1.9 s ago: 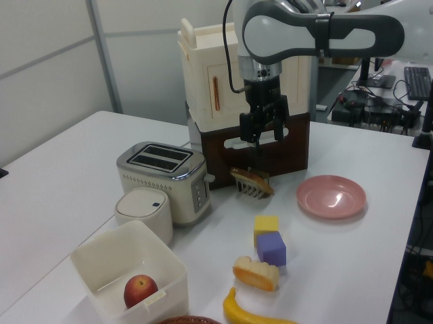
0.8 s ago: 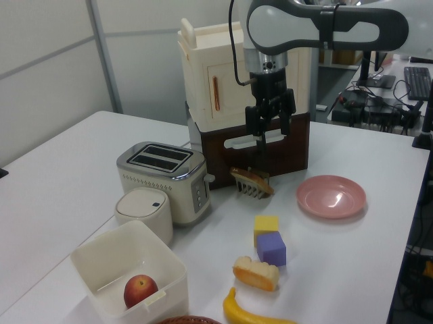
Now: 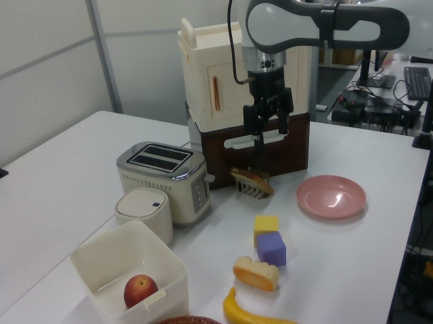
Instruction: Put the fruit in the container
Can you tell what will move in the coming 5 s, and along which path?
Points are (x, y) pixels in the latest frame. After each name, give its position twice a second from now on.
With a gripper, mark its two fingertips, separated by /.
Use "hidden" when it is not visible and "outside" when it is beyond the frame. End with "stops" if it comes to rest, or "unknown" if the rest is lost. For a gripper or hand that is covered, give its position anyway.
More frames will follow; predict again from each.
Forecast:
yellow banana: (252, 318) (252, 318) (252, 318) (252, 318) (252, 318) (252, 318) (261, 316) (259, 303) (231, 261) (191, 238) (171, 246)
gripper: (283, 134)/(261, 148) (280, 150)/(259, 165) (279, 182)/(261, 200) (270, 228)/(256, 253) (261, 273)/(248, 305) (240, 303)/outside (240, 318)/outside (243, 303)/(236, 314) (223, 250)/(213, 258) (178, 225)/(164, 229) (167, 221)/(143, 223)

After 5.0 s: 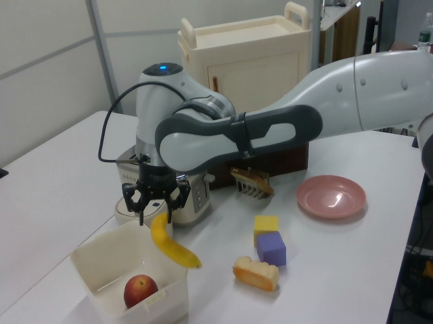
yellow banana: (170, 246) (215, 254) (222, 262) (221, 264) (221, 264) (221, 264) (221, 264) (221, 264) (221, 264) (214, 267) (205, 263)
gripper: (166, 221)/(144, 223) (171, 213)/(132, 215) (182, 197)/(143, 202) (219, 188)/(183, 202) (235, 182)/(202, 196) (237, 186)/(218, 206) (236, 203)/(233, 225) (234, 226)/(238, 250) (226, 237)/(233, 259) (223, 254)/(226, 267) (216, 250)/(217, 259)

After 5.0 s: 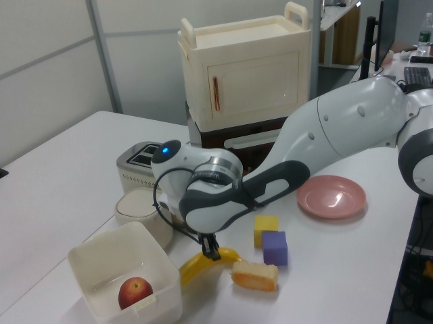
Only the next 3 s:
yellow banana: (205, 263) (208, 231) (182, 216) (146, 225) (139, 262) (142, 279) (142, 279)
gripper: (216, 250)/(218, 259) (222, 211)/(225, 218) (201, 211)/(197, 218) (168, 219)/(157, 225) (165, 232)/(129, 245) (189, 209)/(158, 227) (251, 154)/(226, 173)

